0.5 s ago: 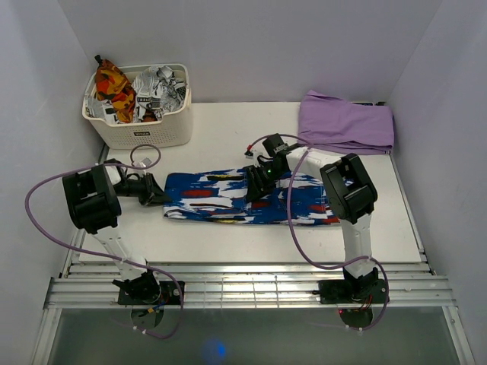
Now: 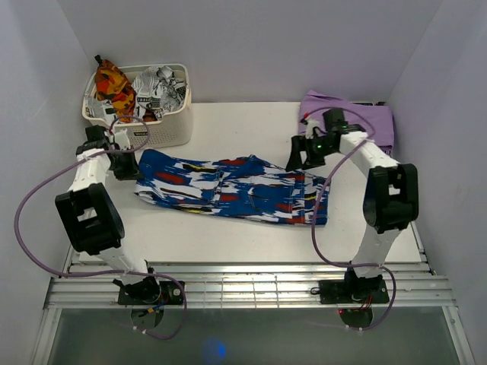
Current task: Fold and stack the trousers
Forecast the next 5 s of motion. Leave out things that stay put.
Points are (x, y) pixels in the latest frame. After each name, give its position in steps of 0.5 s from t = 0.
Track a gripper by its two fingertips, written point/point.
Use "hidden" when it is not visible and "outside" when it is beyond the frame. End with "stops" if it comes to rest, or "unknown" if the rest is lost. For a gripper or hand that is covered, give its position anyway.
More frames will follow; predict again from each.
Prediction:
blue patterned trousers: (233, 189) (244, 191) (255, 193) (262, 191) (265, 190) (266, 190) (267, 190) (269, 191) (270, 190) (273, 189) (276, 189)
robot's left gripper: (144, 178)/(144, 178) (187, 150)/(187, 150) (233, 164)/(233, 164) (280, 186)/(280, 186) (298, 196)/(298, 196) (305, 201)/(305, 201) (297, 201)/(310, 205) (245, 159)/(261, 161) (241, 193)/(246, 189) (234, 205)/(238, 199) (241, 163)/(243, 162)
robot's right gripper: (285, 171)/(300, 170) (309, 198)/(323, 206) (305, 205)/(305, 206) (301, 205)/(302, 205) (300, 205)/(301, 205) (300, 205)/(301, 206) (301, 205)/(302, 206) (325, 186)/(340, 188) (279, 193)/(286, 192) (292, 200)/(295, 211) (304, 171)/(310, 175)

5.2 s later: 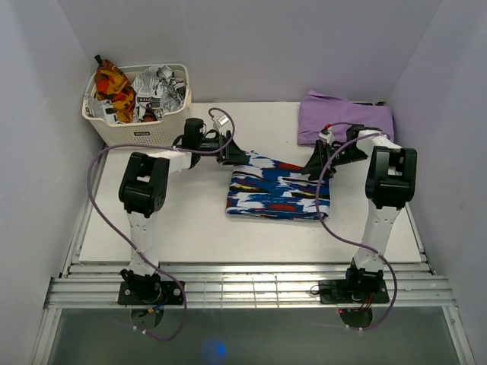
blue patterned trousers: (277, 189) (281, 182) (282, 182) (281, 182) (282, 181) (303, 150) (332, 112) (342, 114) (342, 122) stops
robot's left gripper: (245, 162)/(249, 159) (229, 159)/(237, 154) (210, 178)/(226, 173) (226, 194)/(244, 187) (242, 198)/(242, 198) (255, 167)/(255, 167) (296, 112)/(296, 112) (301, 132)/(305, 134) (280, 126)/(297, 135) (212, 94)/(233, 96) (166, 171)/(187, 174)
robot's right gripper: (301, 173)/(308, 179) (309, 158)/(321, 160) (317, 201)/(334, 207) (311, 196)/(324, 205) (317, 197)/(322, 200) (332, 173)/(338, 174) (372, 124)/(379, 124) (377, 132)/(384, 134) (374, 133)/(391, 137) (376, 120)/(399, 123) (347, 178)/(364, 175)

